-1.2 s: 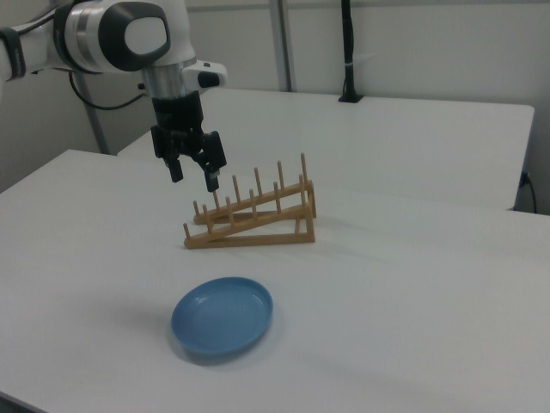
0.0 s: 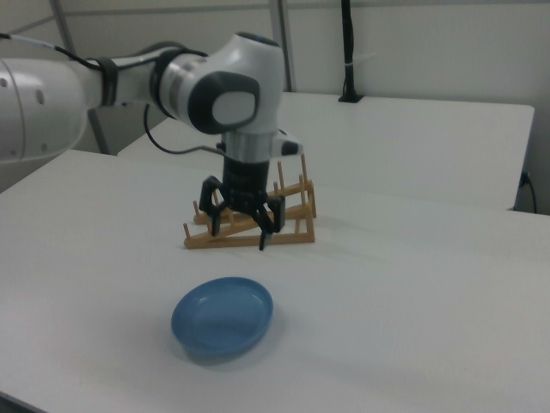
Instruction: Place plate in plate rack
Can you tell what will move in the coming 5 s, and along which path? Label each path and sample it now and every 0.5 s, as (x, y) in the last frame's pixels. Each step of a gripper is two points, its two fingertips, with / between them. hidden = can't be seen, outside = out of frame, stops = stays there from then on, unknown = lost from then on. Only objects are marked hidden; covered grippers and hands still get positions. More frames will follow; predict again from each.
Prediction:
blue plate: (223, 317) (223, 317) (223, 317) (217, 316) (217, 275) (219, 223) (208, 180) (196, 137) (193, 159) (195, 172) (197, 183)
gripper: (258, 245)/(215, 232) (282, 287)/(248, 279) (282, 305)/(256, 299) (271, 313)/(256, 309) (265, 302)/(263, 302) (268, 227)/(266, 227) (242, 150)/(240, 151) (206, 111)/(204, 112) (189, 128)/(188, 130) (193, 143)/(193, 144) (196, 153)/(195, 154)

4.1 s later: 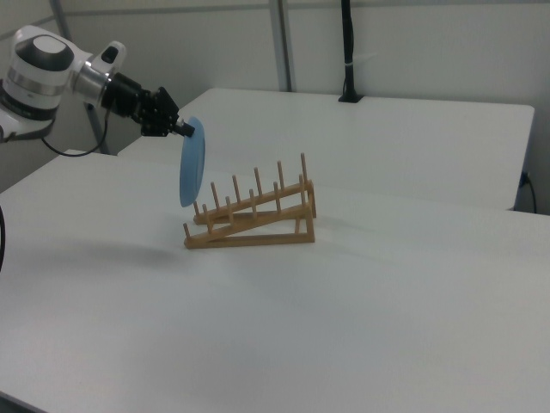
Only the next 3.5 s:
blue plate: (192, 162) (195, 173) (198, 184) (200, 196) stops
gripper: (190, 132)/(190, 133) (194, 145)/(194, 147) (196, 154)/(195, 156) (197, 163)/(196, 165) (198, 159)/(195, 170) (194, 144)/(186, 169) (158, 138)/(140, 145) (146, 149)/(118, 142)

